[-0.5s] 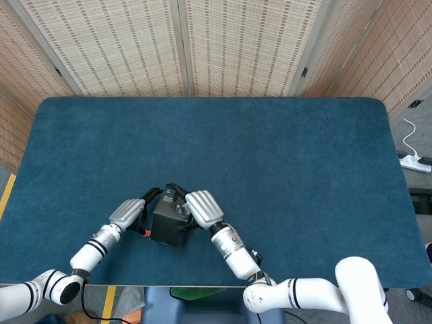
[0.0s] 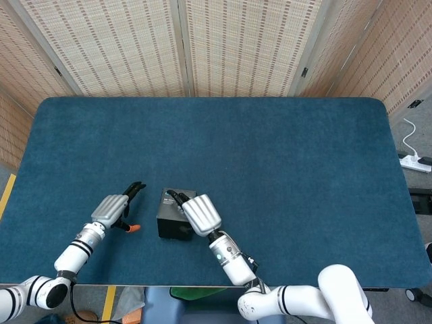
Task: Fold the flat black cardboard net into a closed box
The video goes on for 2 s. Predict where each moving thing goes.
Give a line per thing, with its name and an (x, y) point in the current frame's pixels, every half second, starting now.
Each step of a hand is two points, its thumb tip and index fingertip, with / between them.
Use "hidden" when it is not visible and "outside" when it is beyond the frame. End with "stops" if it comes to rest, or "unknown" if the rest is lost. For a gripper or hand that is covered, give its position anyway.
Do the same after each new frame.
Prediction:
left hand: (140, 227)/(146, 185) (140, 225)/(145, 183) (137, 221)/(141, 180) (127, 217)/(130, 175) (102, 209)/(99, 167)
right hand: (182, 227)/(167, 192) (185, 225)/(171, 200) (188, 221)/(174, 198) (202, 215)/(190, 192) (253, 202)/(243, 176)

